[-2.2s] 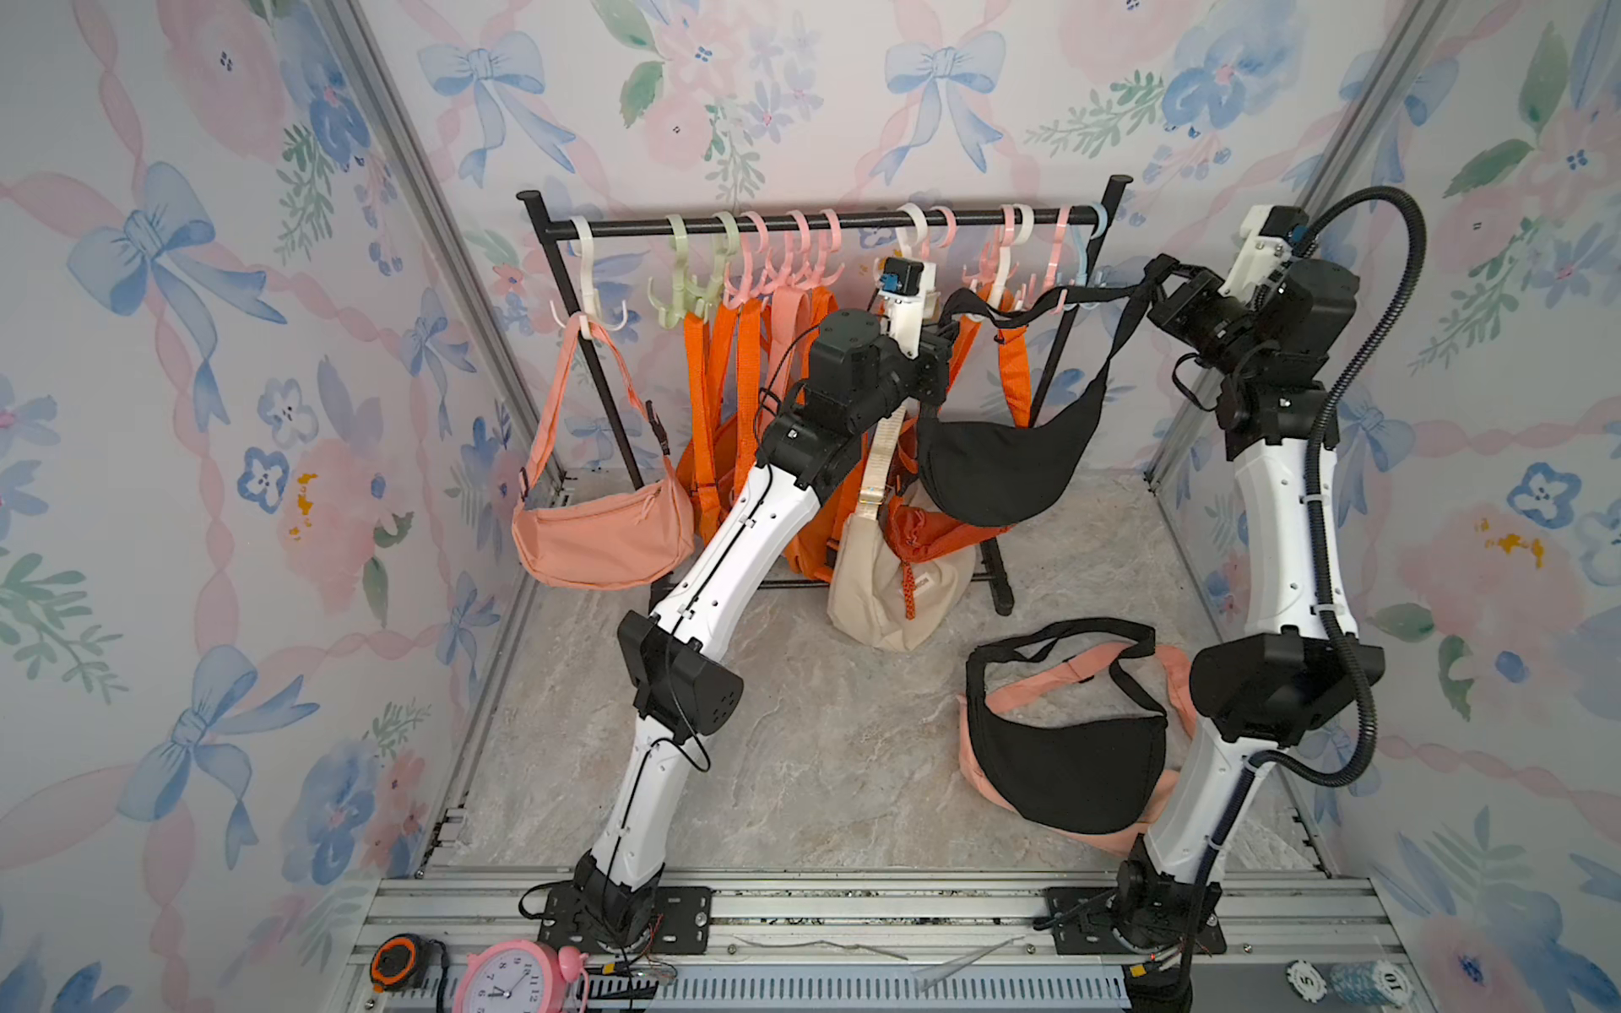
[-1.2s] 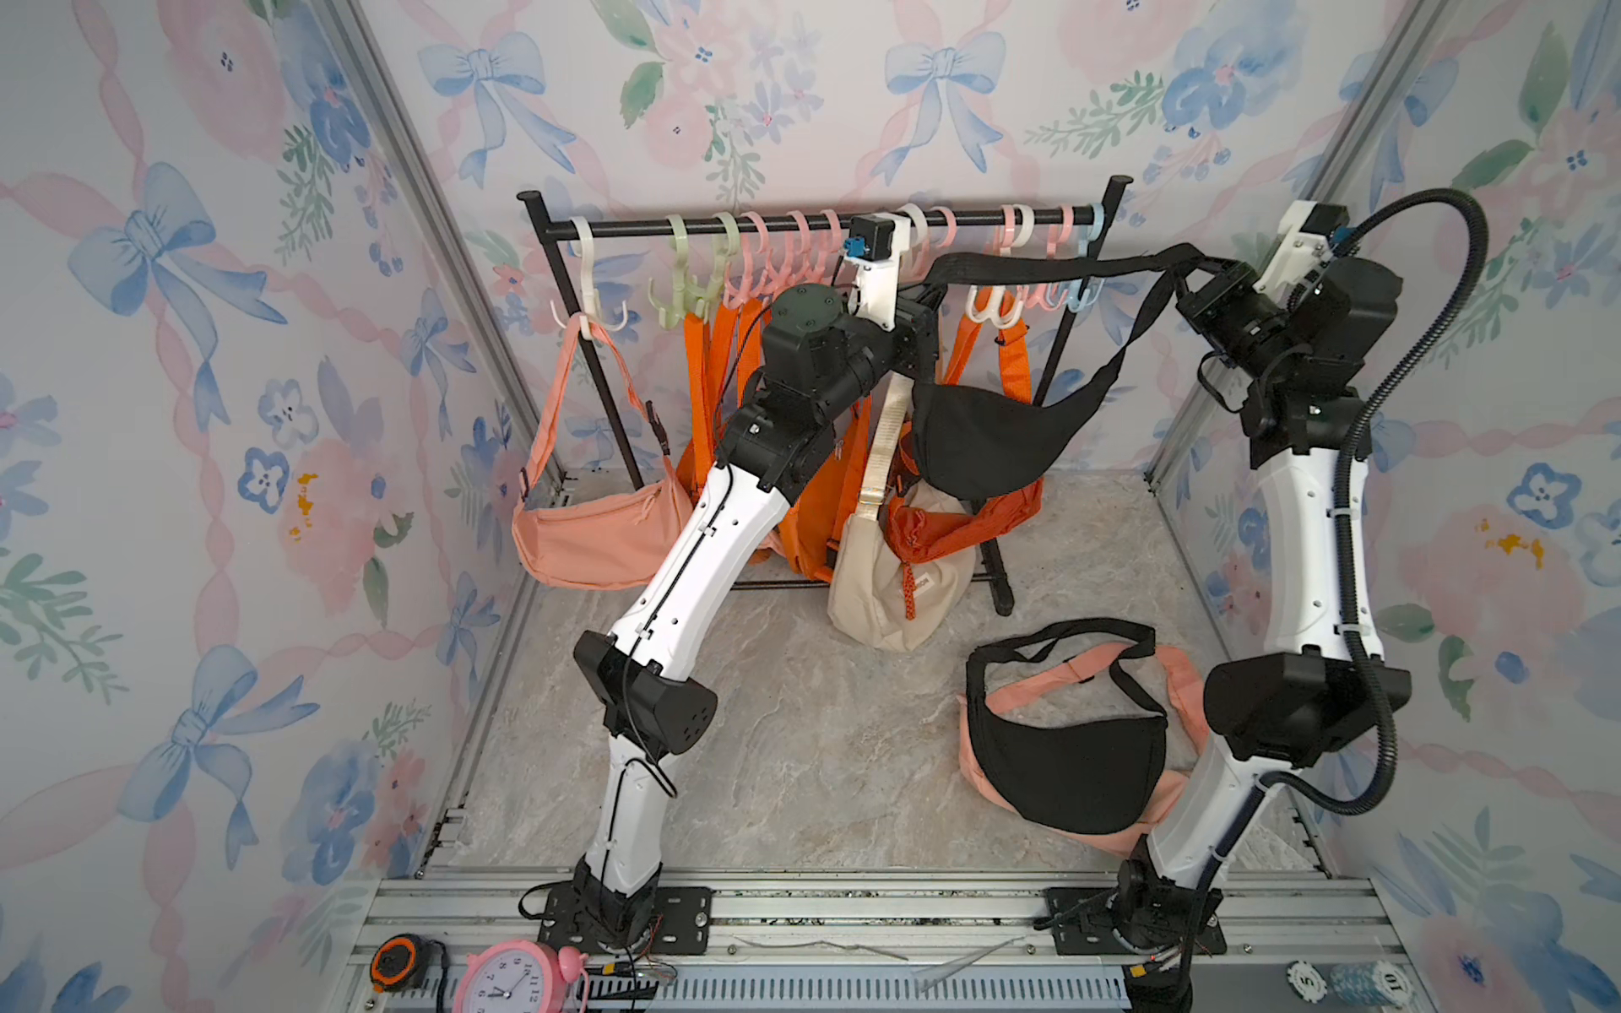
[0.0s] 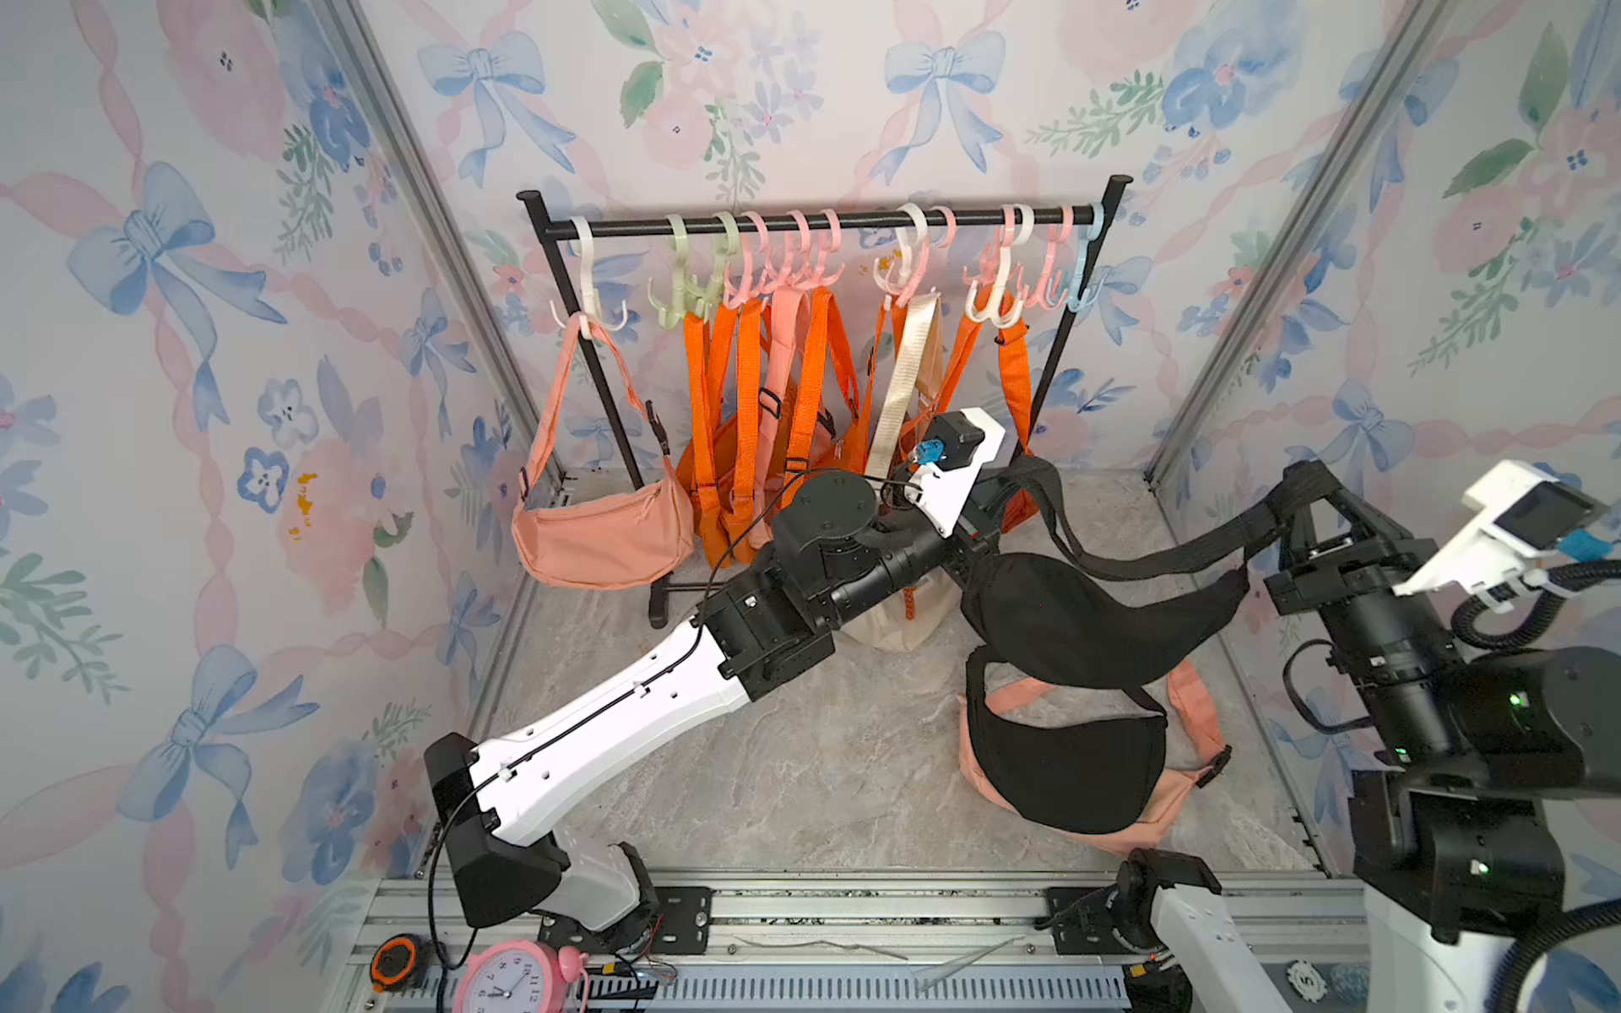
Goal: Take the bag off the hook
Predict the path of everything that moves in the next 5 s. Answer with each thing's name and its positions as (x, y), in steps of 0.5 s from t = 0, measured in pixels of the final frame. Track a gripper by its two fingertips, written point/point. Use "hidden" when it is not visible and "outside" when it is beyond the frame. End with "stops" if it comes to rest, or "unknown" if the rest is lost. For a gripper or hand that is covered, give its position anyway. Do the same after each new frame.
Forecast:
black crossbody bag: (1099, 603) (1104, 724) (1100, 765) (1079, 765) (1071, 758) stops
left gripper: (1023, 466)/(1031, 476) (1016, 585)/(1023, 595) (1031, 657)/(1037, 667) (1018, 641)/(1026, 651) (996, 629)/(1004, 640) (998, 623)/(1011, 636) (977, 616)/(995, 624) (956, 609)/(980, 612) (935, 603)/(965, 600) (919, 584)/(948, 584) (903, 566)/(932, 567)
right gripper: (1289, 489)/(1304, 479) (1342, 641)/(1360, 631) (1262, 688)/(1277, 675) (1208, 671)/(1221, 661) (1166, 655)/(1176, 645) (1145, 641)/(1158, 628) (1120, 615)/(1125, 588) (1094, 588)/(1093, 547) (1069, 562)/(1061, 506) (1054, 507)/(1042, 454) (1040, 451)/(1022, 401)

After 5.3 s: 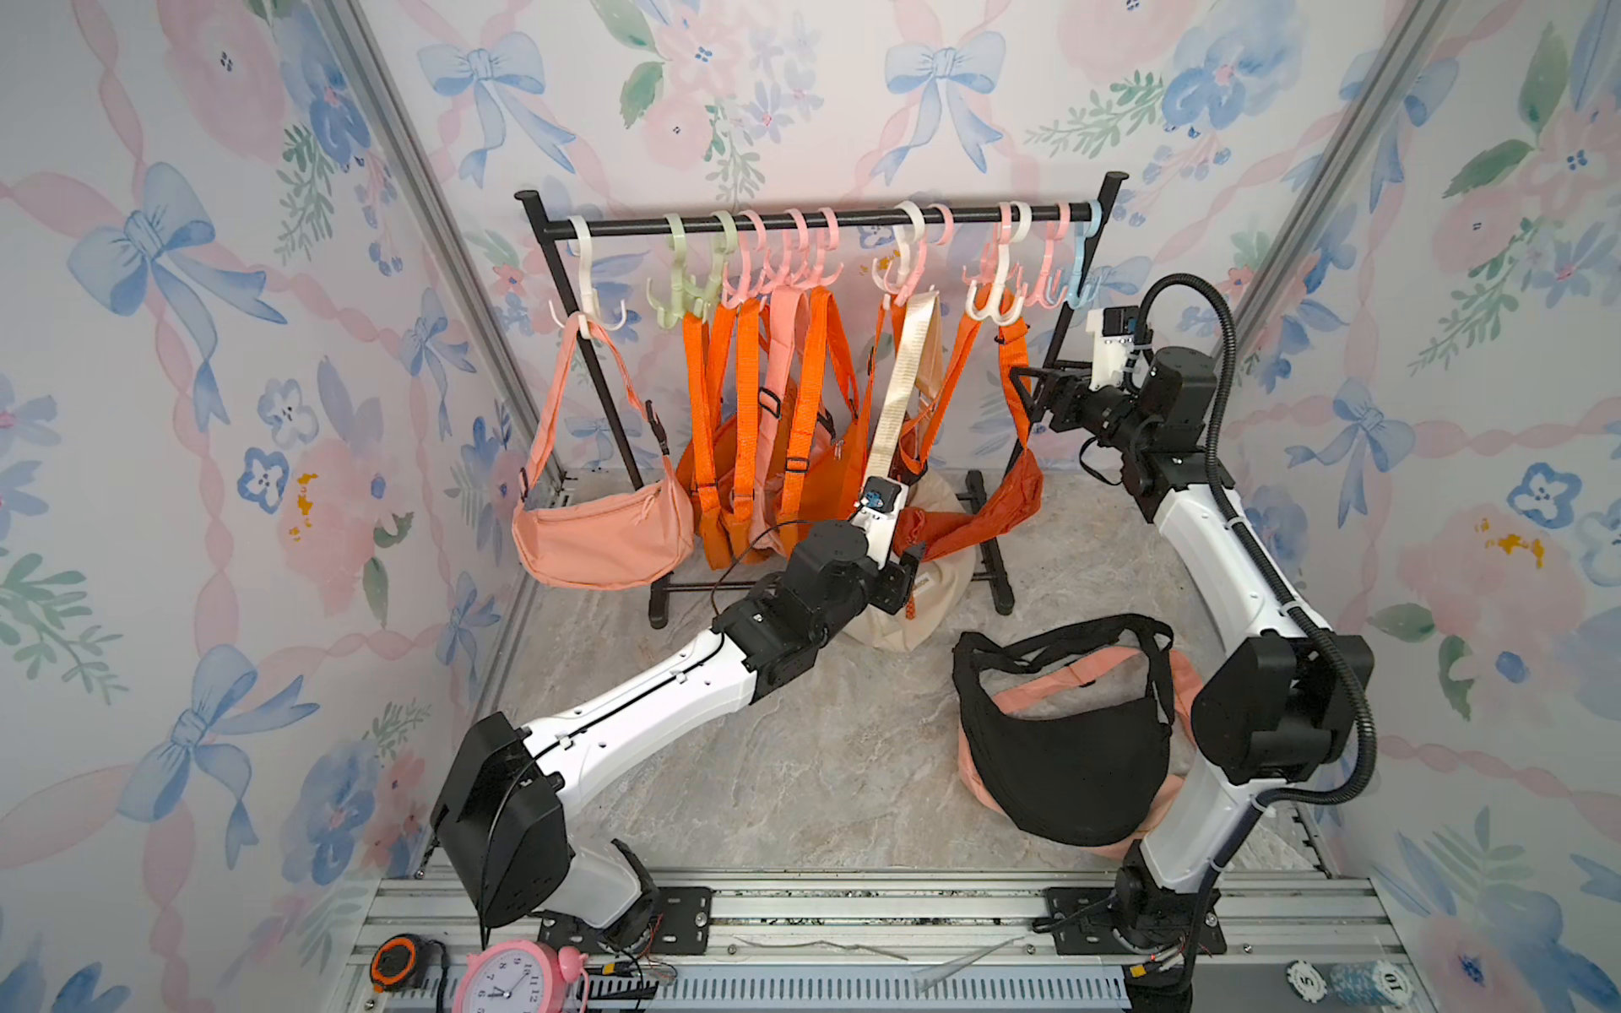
dark orange crossbody bag: (973, 481) (968, 473) (968, 471) (965, 471) (973, 471) (986, 473) (1000, 474) (1013, 476) (1016, 476) (1018, 475) (1000, 450)
left gripper: (894, 555)/(922, 557) (879, 535)/(907, 537) (874, 530)/(902, 532) (879, 509)/(907, 512) (912, 451)/(940, 453) (930, 428)/(958, 431) (947, 405)/(977, 409) (965, 382)/(995, 387) (976, 381)/(997, 384) (981, 376)/(997, 379) (968, 342)/(982, 346)
right gripper: (1031, 418)/(1011, 370) (1016, 404)/(993, 356) (1003, 395)/(980, 348) (993, 370)/(980, 339) (993, 370)/(995, 357) (1014, 364)/(1018, 352) (1035, 358)/(1041, 347) (1056, 352)/(1064, 342) (1061, 354)/(1068, 343) (1056, 353)/(1064, 343) (1040, 329)/(1047, 319)

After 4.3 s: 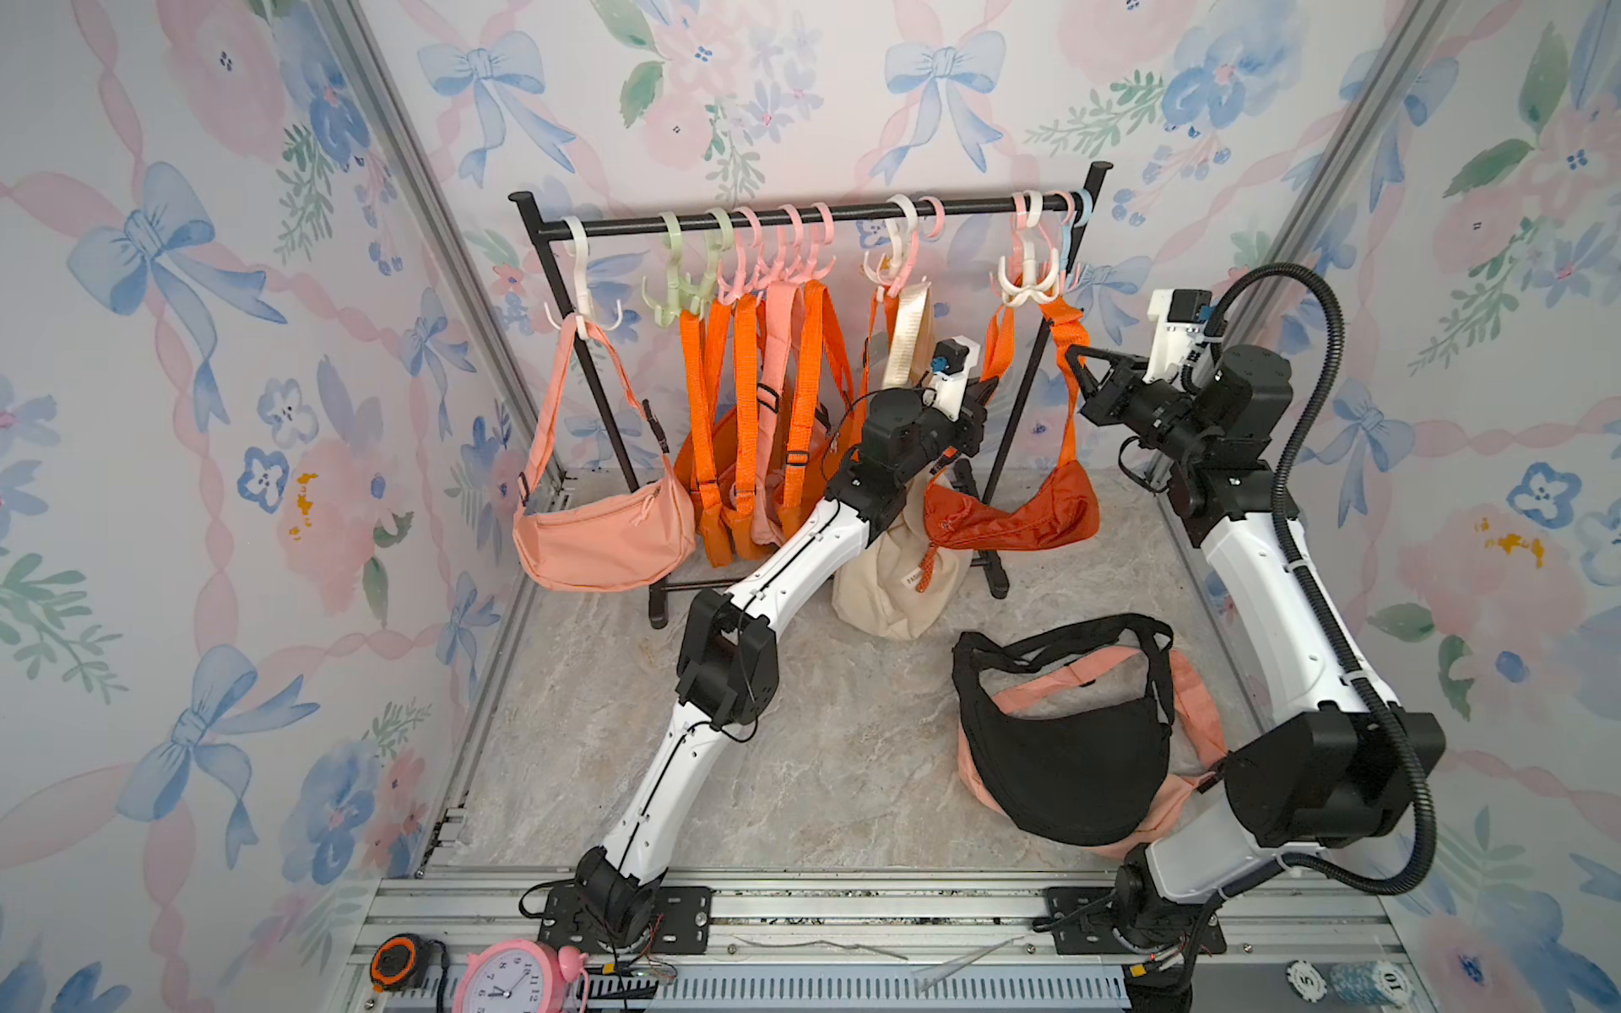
dark orange crossbody bag: (1018, 476) (1012, 466) (983, 425) (984, 420) (1009, 444) (1044, 461) (1044, 438) (993, 395) (968, 407) (954, 418) (946, 420)
white plastic hook: (1028, 256) (1007, 254) (978, 246) (979, 248) (1003, 258) (1023, 258) (1023, 256) (993, 258) (968, 263) (958, 263) (953, 265)
left gripper: (983, 380)/(998, 382) (976, 362)/(991, 365) (955, 311)/(968, 317) (948, 302)/(961, 307) (973, 332)/(986, 337) (993, 357)/(1006, 362) (970, 329)/(983, 334) (937, 296)/(950, 301) (907, 270)/(920, 276) (904, 280)/(916, 285) (898, 296)/(911, 301)
right gripper: (1064, 355)/(1071, 344) (1046, 344)/(1053, 334) (1031, 306)/(1038, 296) (1027, 303)/(1034, 293) (1050, 315)/(1058, 305) (1082, 309)/(1090, 299) (1097, 261)/(1107, 251) (1069, 248)/(1079, 238) (1025, 275)/(1033, 264) (993, 309)/(1001, 299) (976, 323)/(983, 313)

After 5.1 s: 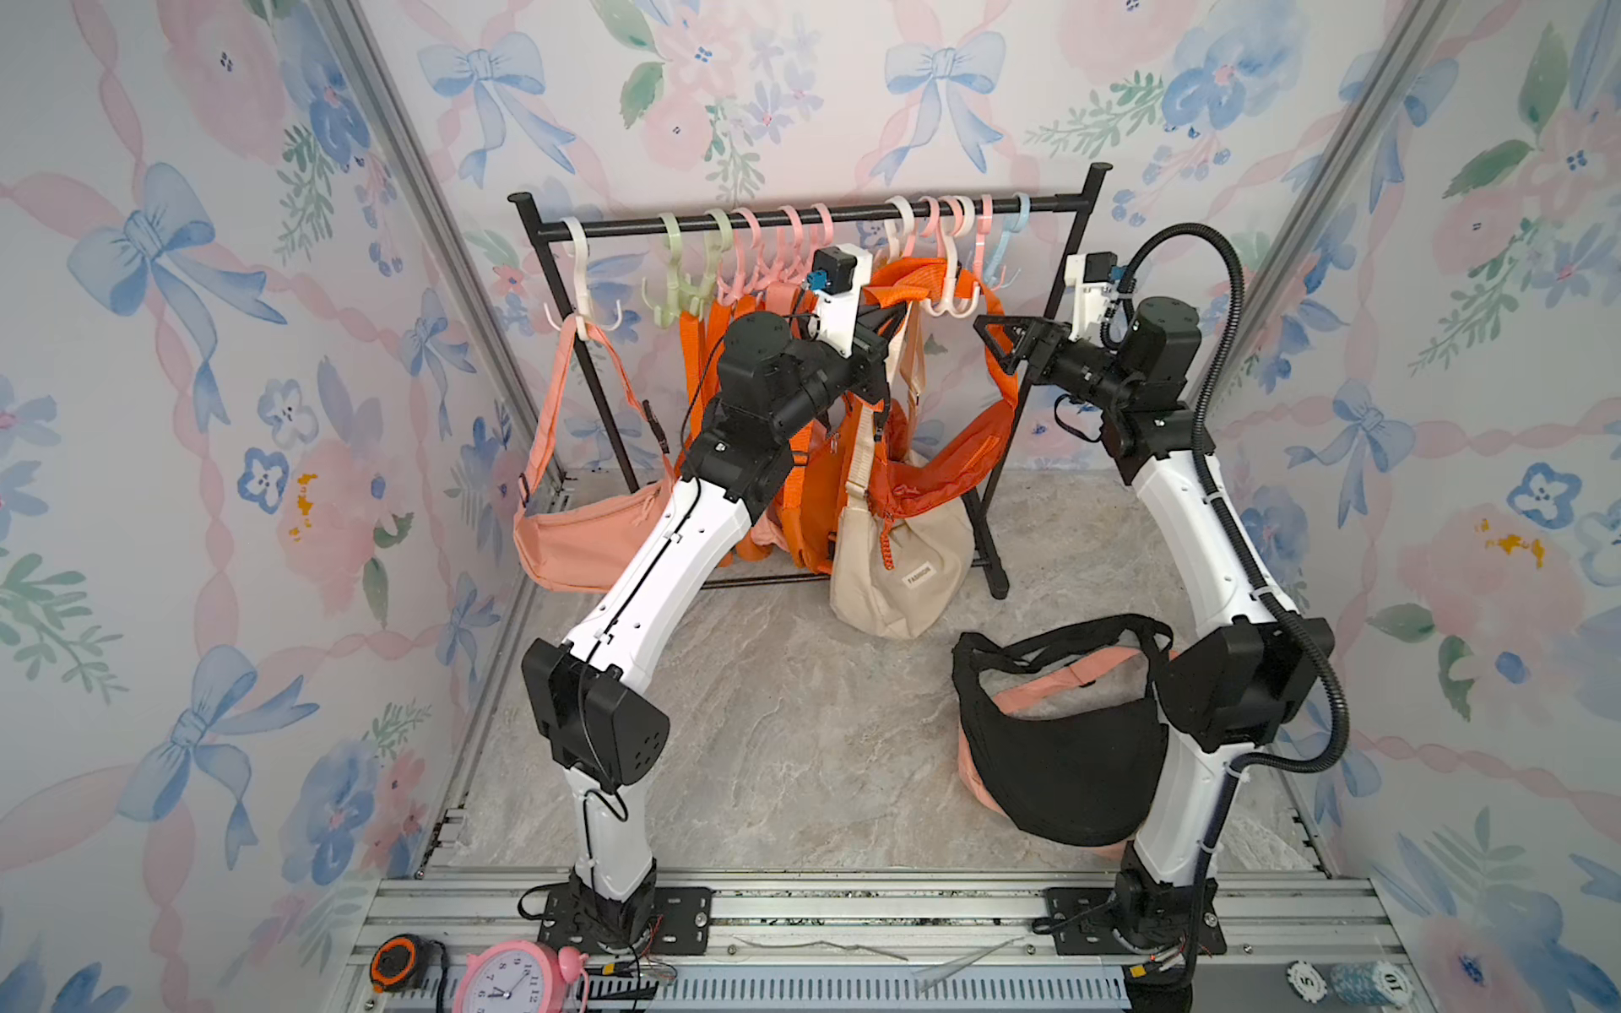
dark orange crossbody bag: (945, 420) (936, 420) (939, 419) (989, 406) (1042, 382) (1044, 375) (1061, 390) (1081, 410) (1084, 390) (1056, 396) (1029, 402)
white plastic hook: (952, 266) (950, 266) (946, 266) (974, 260) (1009, 253) (1003, 253) (1028, 256) (1033, 265) (1023, 263) (1011, 262) (998, 261)
left gripper: (897, 299)/(909, 304) (897, 295)/(909, 300) (898, 289)/(911, 294) (909, 284)/(922, 289) (934, 296)/(947, 301) (947, 289)/(960, 294) (973, 322)/(983, 329) (966, 322)/(976, 329) (947, 306)/(960, 311) (932, 293)/(945, 298) (917, 279)/(930, 284)
right gripper: (973, 324)/(980, 314) (974, 323)/(982, 313) (986, 312)/(994, 302) (1055, 271)/(1063, 261) (1112, 219)/(1122, 209) (1119, 203)/(1130, 192) (1140, 243)/(1150, 233) (1175, 239)/(1186, 229) (1178, 243)/(1188, 233) (1156, 270)/(1166, 259) (1134, 296)/(1144, 286)

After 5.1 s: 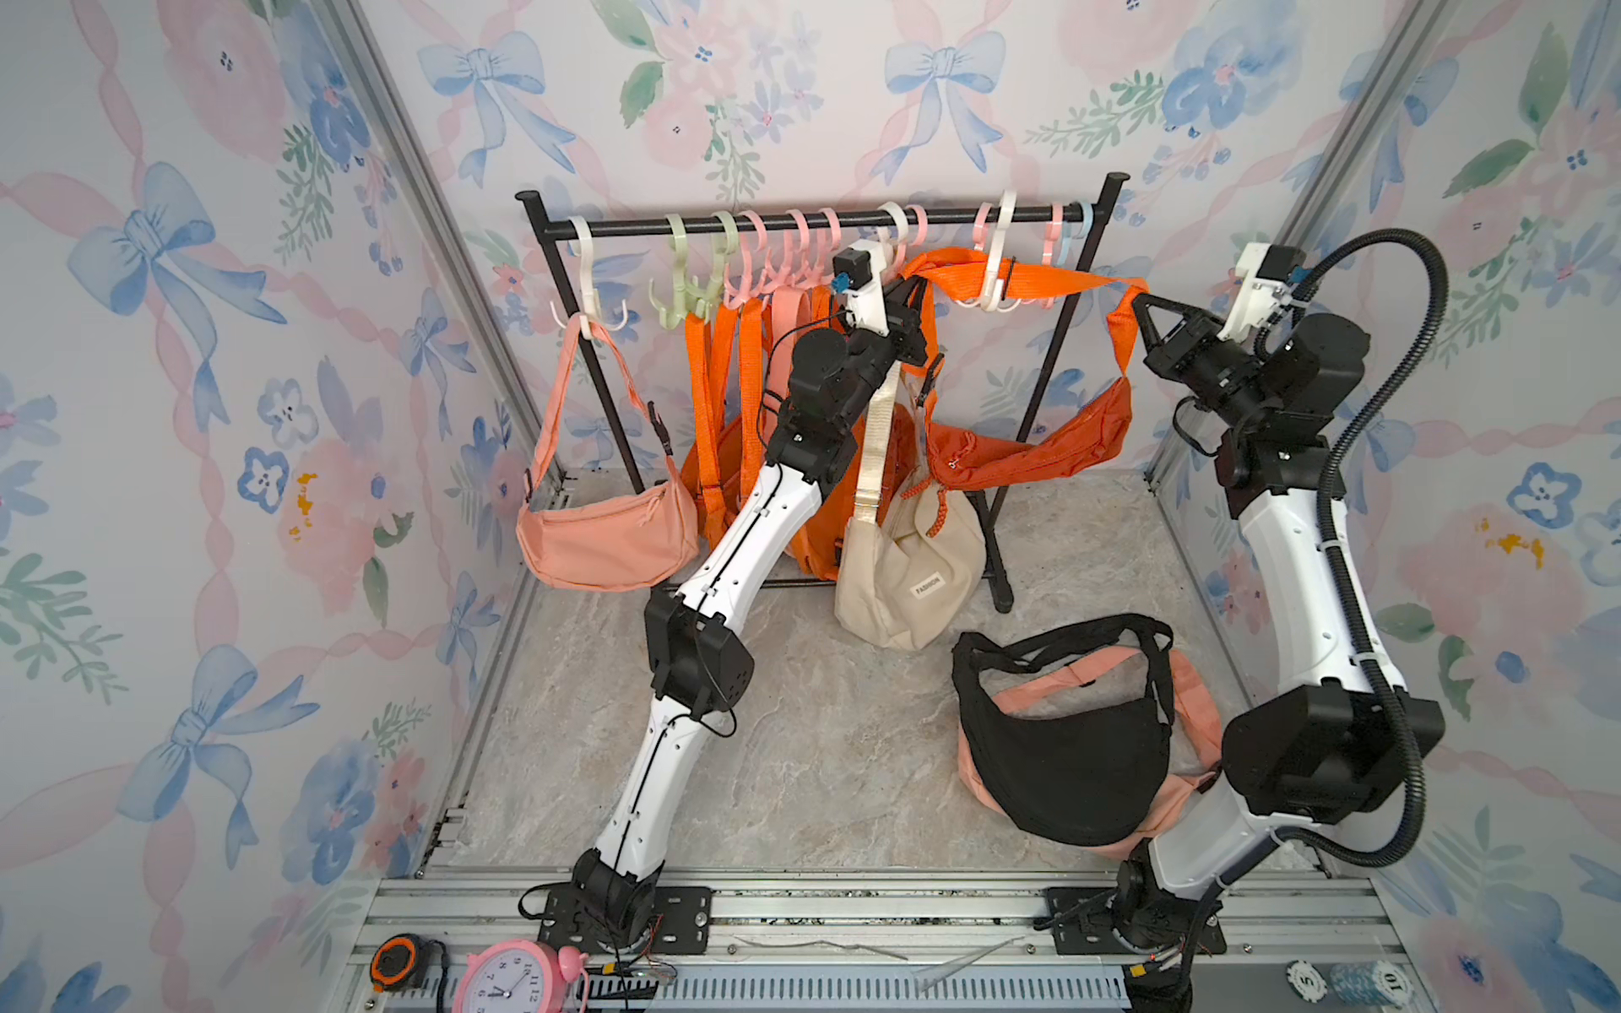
dark orange crossbody bag: (1023, 403) (1006, 377) (988, 385) (963, 398) (991, 388) (988, 398) (957, 405) (940, 405) (923, 403) (915, 405) (930, 399)
white plastic hook: (995, 261) (975, 253) (955, 268) (945, 268) (948, 268) (945, 271) (927, 274) stops
left gripper: (914, 276)/(927, 281) (899, 253)/(912, 258) (889, 258)/(902, 263) (887, 261)/(899, 266) (883, 259)/(895, 264) (881, 258)/(894, 263) (876, 241)/(889, 246) (874, 236)/(887, 241) stops
right gripper: (1130, 301)/(1140, 291) (1094, 236)/(1104, 225) (1066, 251)/(1077, 241) (1003, 281)/(1013, 271) (1039, 243)/(1049, 233) (1046, 268)/(1056, 258) (1016, 311)/(1026, 301) (992, 320)/(1003, 310) (968, 316)/(978, 305) (952, 326)/(960, 316) (973, 302)/(982, 292)

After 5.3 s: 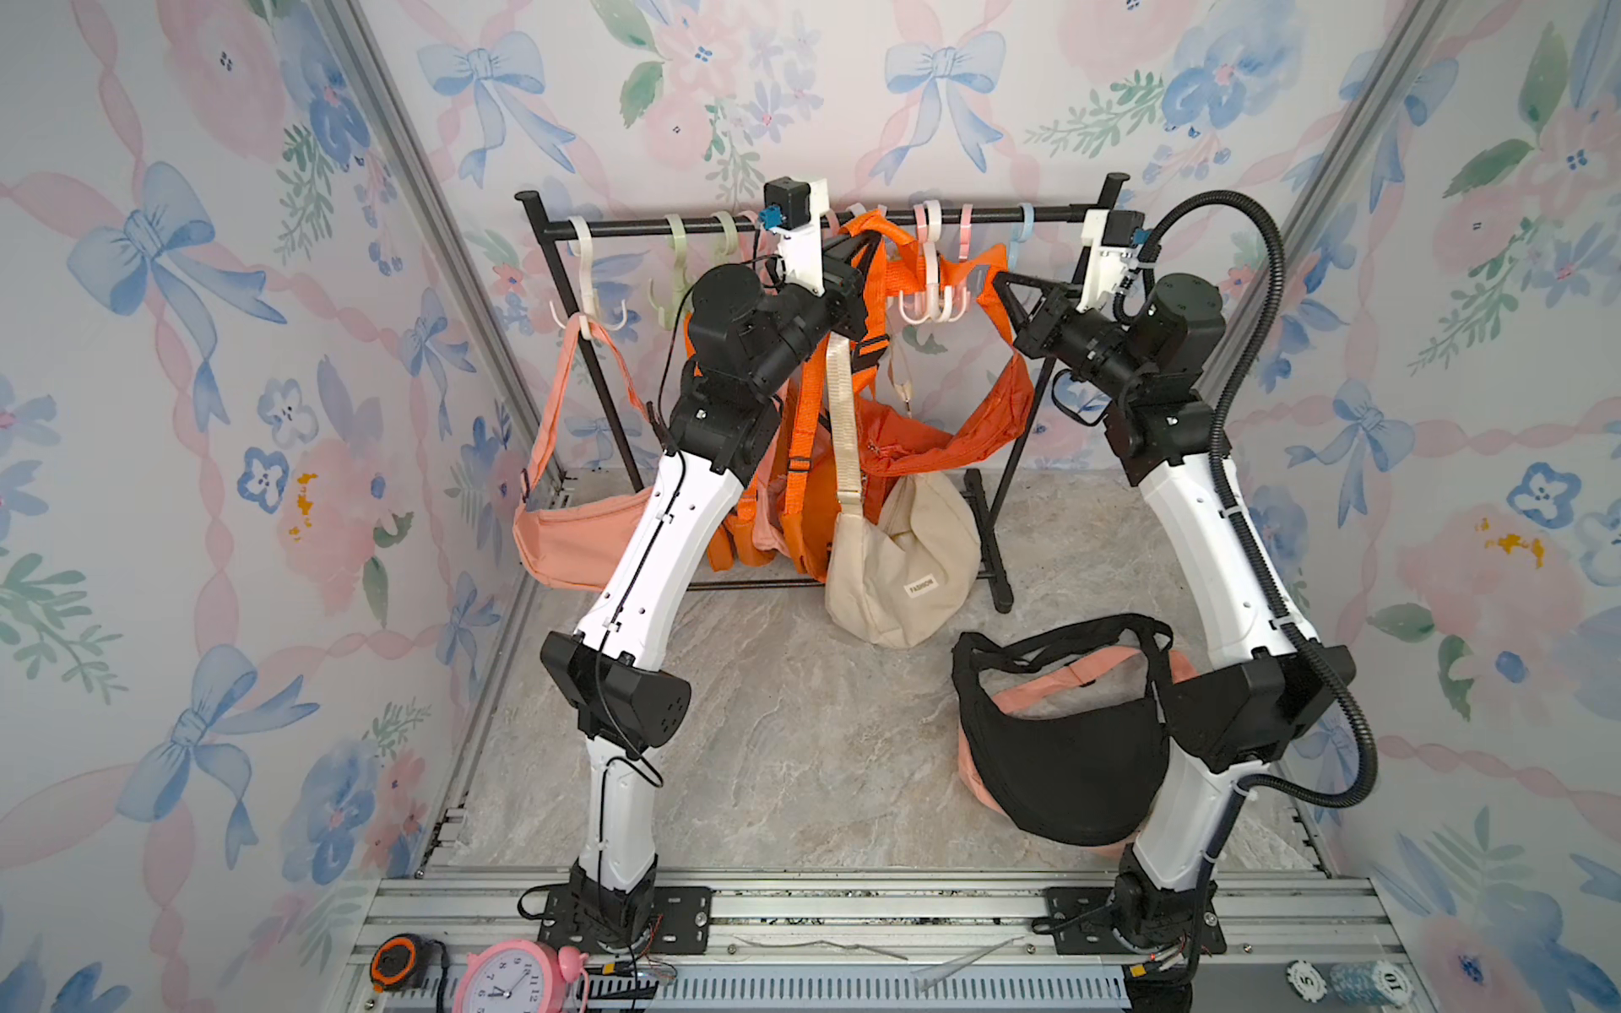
right gripper: (990, 281)/(1000, 271) (975, 322)/(985, 311) (963, 314)/(973, 304) (952, 329)/(963, 319) (960, 314)/(970, 304) (983, 293)/(993, 283) (970, 315)/(980, 305) (952, 333)/(963, 323) (950, 325)/(960, 315) (967, 306)/(977, 296) (978, 299)/(988, 289)

